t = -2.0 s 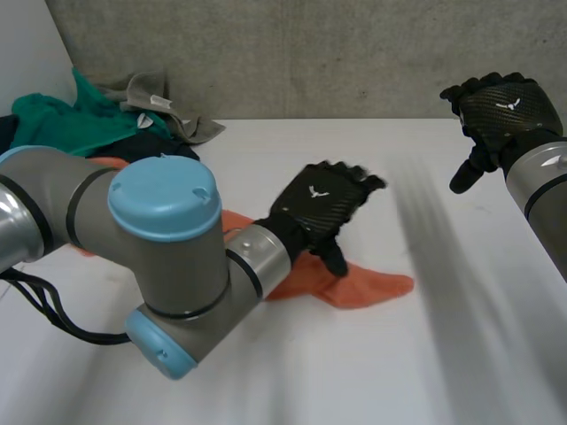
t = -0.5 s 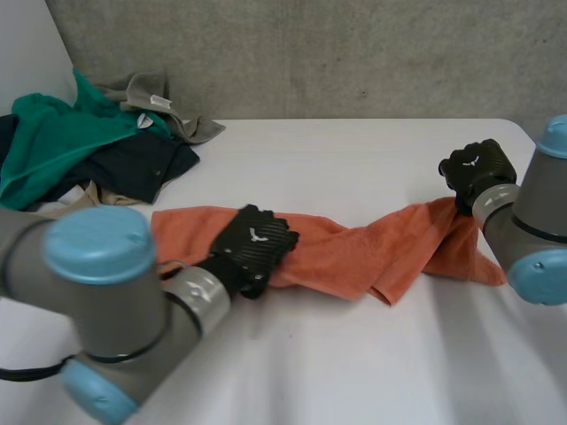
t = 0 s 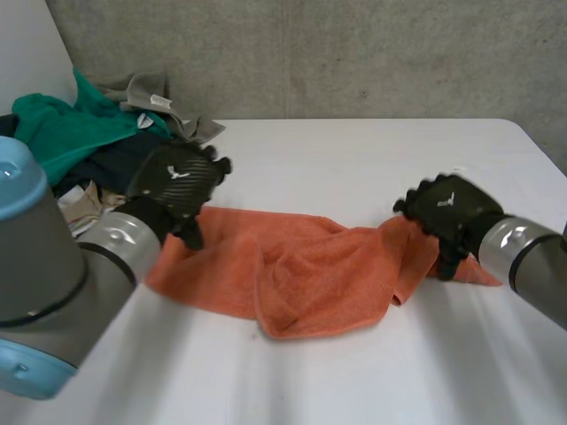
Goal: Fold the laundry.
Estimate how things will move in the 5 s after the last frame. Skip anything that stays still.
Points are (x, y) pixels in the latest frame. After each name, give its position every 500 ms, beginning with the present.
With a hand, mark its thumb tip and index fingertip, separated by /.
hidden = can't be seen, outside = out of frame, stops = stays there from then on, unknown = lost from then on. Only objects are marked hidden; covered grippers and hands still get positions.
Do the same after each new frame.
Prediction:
orange towel: (310, 270) (315, 269) (315, 268) (315, 260) (315, 244) (315, 229) (329, 134) (332, 203) (332, 225) (328, 205) (328, 240)
left robot hand: (197, 246)/(228, 167) (206, 297)/(245, 232) (245, 279)/(270, 251) (216, 238)/(238, 203) (180, 208)/(200, 170) (168, 191)/(182, 162) (150, 133)/(164, 100) (172, 228)/(190, 189) (176, 249)/(195, 206) (117, 213)/(135, 165) (155, 194)/(171, 164)
right robot hand: (445, 277)/(396, 209) (429, 310)/(391, 259) (428, 312)/(392, 266) (421, 312)/(390, 272) (463, 225)/(438, 189) (510, 175)/(489, 147) (512, 122)/(499, 86) (492, 233)/(461, 182) (470, 272)/(438, 243) outside (546, 188)/(524, 158)

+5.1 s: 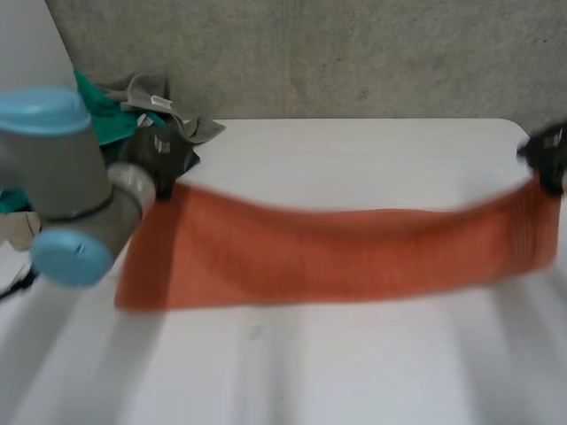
orange towel: (328, 250) (334, 65) (328, 216) (353, 274) (362, 246) (356, 251) stops
left robot hand: (168, 192)/(183, 166) (125, 66)/(135, 44) (169, 262)/(187, 228) (171, 282)/(196, 246) (209, 208)/(222, 176) (201, 207)/(224, 150) (187, 253)/(210, 192) (168, 270)/(179, 231) (158, 270)/(171, 228) (170, 274)/(182, 238) (155, 264)/(173, 218)
right robot hand: (546, 188)/(524, 158) outside (511, 232)/(485, 202) (558, 255)/(528, 225) (536, 227)/(516, 189) (556, 258)/(526, 192) (552, 298)/(527, 246) (543, 296)/(522, 256) (544, 287)/(528, 259) (543, 288)/(527, 259) (553, 278)/(543, 248)

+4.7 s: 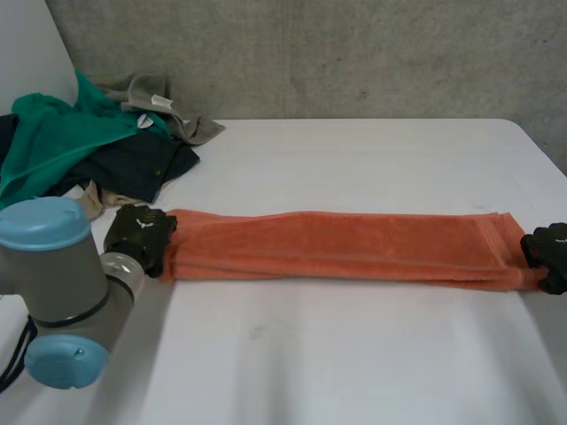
orange towel: (353, 248) (357, 255) (367, 257) (340, 264) (320, 270) (301, 272) (289, 273) (290, 275) (287, 275) (280, 273) (294, 254)
left robot hand: (159, 271)/(173, 235) (152, 259)/(173, 206) (149, 253)/(171, 191) (167, 246)/(188, 179) (202, 250)/(227, 180) (190, 255)/(214, 182) (248, 220)/(264, 141) (242, 285)/(260, 221) (241, 260)/(266, 180) (242, 258)/(269, 173) (241, 259)/(267, 174)
right robot hand: (543, 288)/(527, 259) (560, 271)/(553, 240) (476, 230)/(457, 196) (366, 241)/(319, 184) (370, 260)/(328, 206) (305, 293)/(271, 253) (342, 250)/(320, 161) (345, 287)/(320, 213) (352, 310)/(336, 233) (331, 313)/(319, 256) (359, 258)/(351, 220)

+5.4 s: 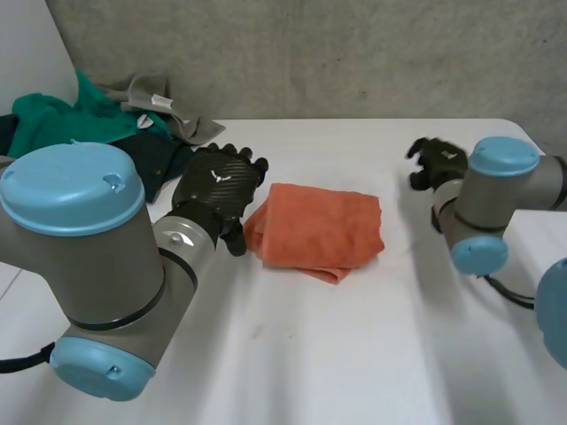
orange towel: (316, 230) (316, 230) (312, 232) (378, 187) (490, 179) (534, 178) stops
green towel: (69, 137) (69, 137) (69, 137) (69, 137) (69, 137) (69, 137) (69, 137) (69, 137) (69, 135) (221, 177) (312, 274)
left robot hand: (239, 252)/(264, 166) (243, 251)/(268, 167) (241, 263)/(267, 180) (243, 259)/(268, 177) (246, 262)/(271, 180) (253, 233)/(280, 144) (205, 191)/(228, 103) (68, 160)/(76, 94) (65, 146)/(75, 113) (292, 226)/(320, 188) (266, 264)/(300, 185)
right robot hand: (413, 183)/(408, 156) (381, 205)/(367, 141) (353, 237)/(327, 197) (416, 191)/(410, 168) outside outside outside (391, 319)/(333, 247) (403, 330)/(346, 256) (459, 262)/(425, 180) (430, 250)/(386, 174)

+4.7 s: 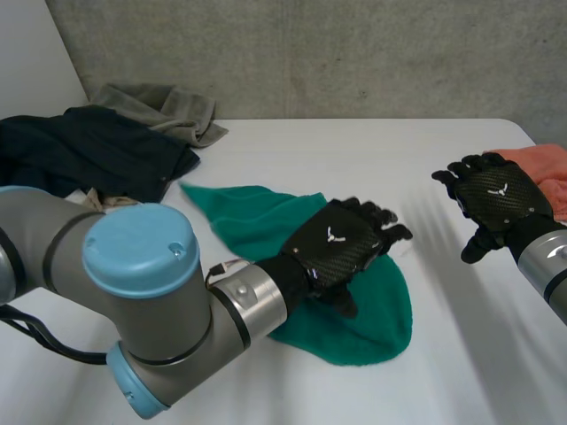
green towel: (312, 274) (312, 274) (312, 274) (319, 276) (297, 260) (276, 249) (272, 254) (300, 265) (311, 294) (300, 290) (313, 217)
left robot hand: (352, 313)/(409, 236) (208, 230)/(227, 151) (223, 244)/(241, 200) (222, 195)/(237, 164) (213, 180)/(238, 129) (205, 171)/(238, 104) (206, 188)/(234, 125) (212, 214)/(227, 174) (192, 229)/(208, 184) (171, 251)/(187, 207) (157, 223)/(169, 184)
right robot hand: (466, 259)/(433, 175) (407, 244)/(355, 173) (399, 330)/(339, 264) (399, 321)/(361, 282) (364, 269)/(316, 217) (333, 226)/(280, 171) (335, 241)/(303, 211) (407, 305)/(364, 264) (390, 253)/(331, 197) (333, 272)/(308, 250) (491, 183)/(457, 150)

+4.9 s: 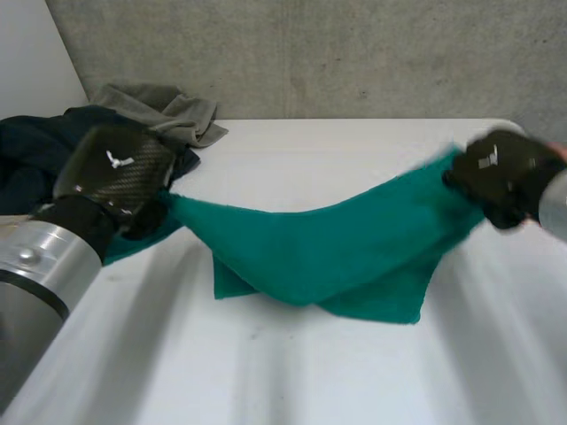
green towel: (315, 248) (307, 93) (327, 193) (338, 233) (337, 238) (325, 238) (319, 241) (310, 237) (323, 226) (330, 184) (322, 143)
left robot hand: (157, 223)/(169, 184) outside (220, 249)/(241, 204) (216, 272)/(242, 221) (211, 267)/(240, 210) (194, 225)/(219, 166) (183, 202)/(210, 137) (191, 188)/(217, 120) (191, 202)/(216, 139) (186, 147)/(204, 101) (175, 151)/(190, 118)
right robot hand: (487, 215)/(447, 180) (506, 57)/(494, 30) (468, 221)/(443, 191) (459, 238)/(424, 193) (428, 241)/(399, 196) (450, 220)/(427, 187) (472, 234)/(426, 168) (403, 259)/(378, 223) (457, 222)/(431, 192) (485, 149)/(462, 119) (479, 144)/(458, 111)

